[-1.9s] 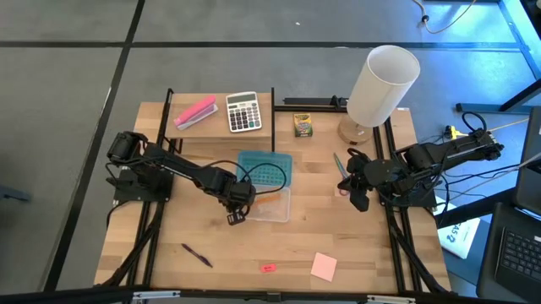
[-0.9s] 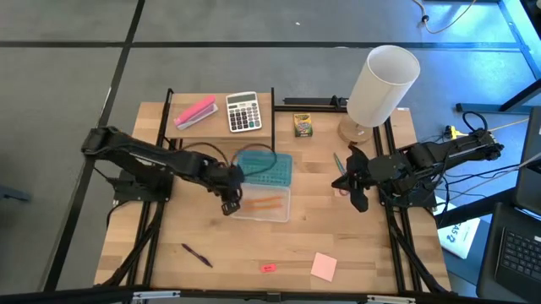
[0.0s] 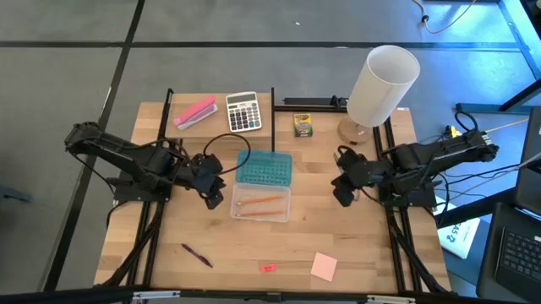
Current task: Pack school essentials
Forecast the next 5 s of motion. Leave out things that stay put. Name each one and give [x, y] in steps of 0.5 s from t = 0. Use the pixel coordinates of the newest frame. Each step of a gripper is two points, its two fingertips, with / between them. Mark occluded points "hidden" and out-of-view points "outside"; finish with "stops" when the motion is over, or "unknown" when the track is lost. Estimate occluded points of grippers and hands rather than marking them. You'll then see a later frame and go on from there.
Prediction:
purple-handled scissors: [345, 178] [345, 178] [345, 178] [345, 178] [345, 178] [347, 178] [347, 178] [346, 177] [341, 175] [322, 173] [295, 178]
robot's right gripper: [332, 184]/[332, 184] [339, 187]/[341, 186] [340, 183]/[348, 180] [332, 193]/[342, 191] [337, 194]/[345, 193] [339, 195]/[347, 193] [343, 193]/[346, 193] [345, 192]/[345, 192] [341, 192]/[342, 191] [324, 191]/[325, 191] [294, 190]/[295, 190]

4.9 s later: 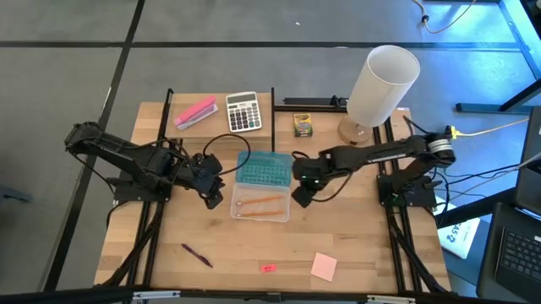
clear pencil case with teal lid: [262, 187] [262, 187] [262, 187] [262, 187] [262, 187] [265, 187] [270, 187] stops
orange pencil: [260, 200] [260, 200] [260, 200] [260, 200] [260, 200] [263, 201] [268, 202] stops
purple-handled scissors: [302, 176] [276, 185] [265, 193] [265, 196] [263, 198] [265, 199] [269, 200] [271, 201] stops
robot's right gripper: [303, 191]/[304, 190] [278, 195]/[278, 194] [271, 206]/[272, 206] [276, 208]/[276, 207] [273, 209]/[273, 208] [280, 210]/[280, 209] [283, 211]/[284, 210] [284, 213]/[284, 212] [284, 214]/[285, 212] [281, 214]/[282, 212] [267, 205]/[268, 203]

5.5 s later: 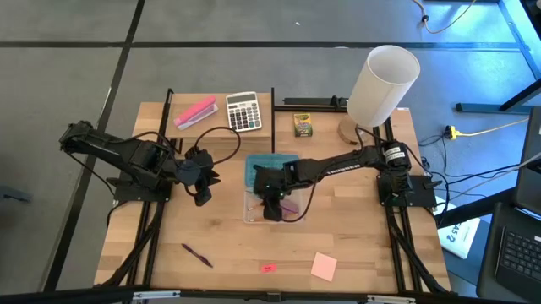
robot's left gripper: [219, 177]/[220, 181] [219, 177]/[220, 181] [219, 177]/[220, 181] [219, 177]/[220, 181] [219, 177]/[220, 181] [218, 180]/[219, 184] [212, 185]/[213, 189] [205, 201]/[206, 205] [197, 234]/[195, 239] [199, 258]/[197, 263] [197, 258]/[195, 262]
robot's right gripper: [261, 205]/[261, 199] [255, 206]/[255, 200] [254, 200]/[254, 194] [254, 201]/[254, 195] [255, 196]/[255, 190] [267, 191]/[267, 185] [292, 166]/[294, 160] [301, 168]/[303, 162] [299, 172]/[300, 165] [299, 184]/[298, 177] [299, 184]/[297, 177]

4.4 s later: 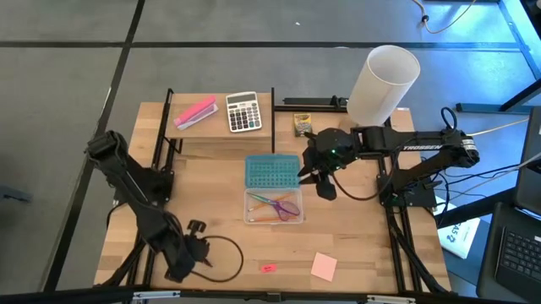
dark purple pen: [197, 255] [197, 255] [197, 255] [197, 255] [196, 256] [195, 257] [195, 257] [195, 256] [195, 255] [207, 241] [219, 227]
robot's left gripper: [199, 255]/[197, 260] [197, 258]/[195, 263] [199, 256]/[197, 260] [195, 253]/[194, 257] [195, 256]/[194, 260] [196, 256]/[194, 260] [197, 255]/[195, 260] [197, 255]/[197, 259] [197, 256]/[197, 257] [200, 254]/[200, 255] [209, 242]/[209, 243]

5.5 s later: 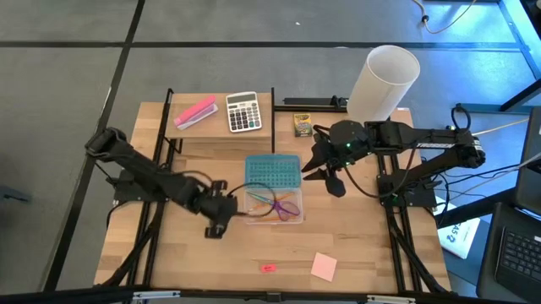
dark purple pen: [231, 213] [243, 207] [255, 201] [264, 196] stops
robot's left gripper: [229, 213]/[229, 215] [259, 198]/[259, 199] [266, 197]/[266, 199] [265, 198]/[265, 200] [265, 195]/[265, 197] [265, 193]/[265, 198] [261, 188]/[261, 193] [246, 165]/[249, 169] [248, 154]/[250, 158] stops
robot's right gripper: [304, 179]/[303, 172] [303, 171]/[302, 164] [303, 171]/[302, 164] [304, 170]/[304, 163] [304, 170]/[304, 163] [304, 170]/[304, 163] [314, 169]/[314, 162] [318, 163]/[319, 156] [312, 152]/[314, 146] [307, 149]/[311, 144] [303, 139]/[309, 137]

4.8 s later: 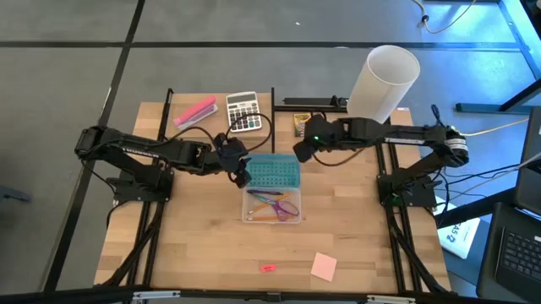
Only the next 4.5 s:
robot's right gripper: [303, 142]/[309, 139] [304, 138]/[309, 135] [296, 136]/[310, 128] stops

